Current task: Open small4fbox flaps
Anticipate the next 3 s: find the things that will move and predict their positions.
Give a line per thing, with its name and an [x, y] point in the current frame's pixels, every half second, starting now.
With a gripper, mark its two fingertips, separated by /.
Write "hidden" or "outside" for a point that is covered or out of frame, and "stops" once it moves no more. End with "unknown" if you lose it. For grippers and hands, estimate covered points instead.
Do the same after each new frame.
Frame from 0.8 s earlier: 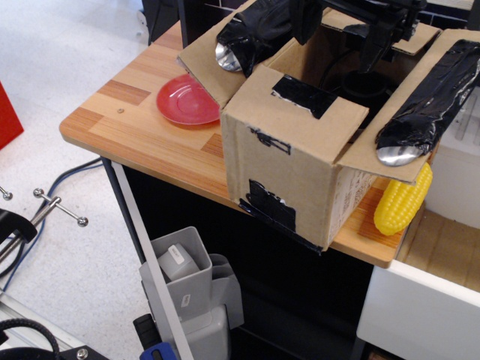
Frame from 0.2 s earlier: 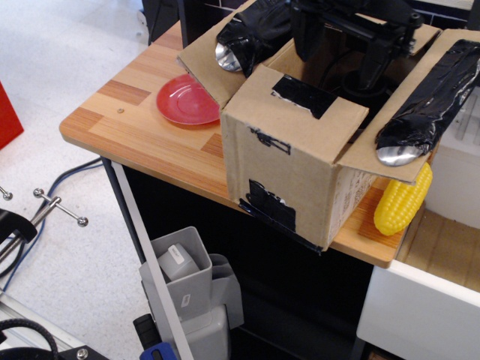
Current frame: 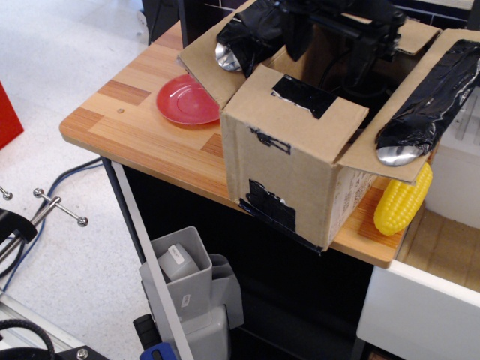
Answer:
black robot gripper: [295, 61]/[353, 88] [310, 73]/[370, 97] [288, 92]/[350, 119] [260, 110]/[323, 140] [247, 106]/[315, 134] [234, 118]/[305, 143] [225, 133]/[297, 156]

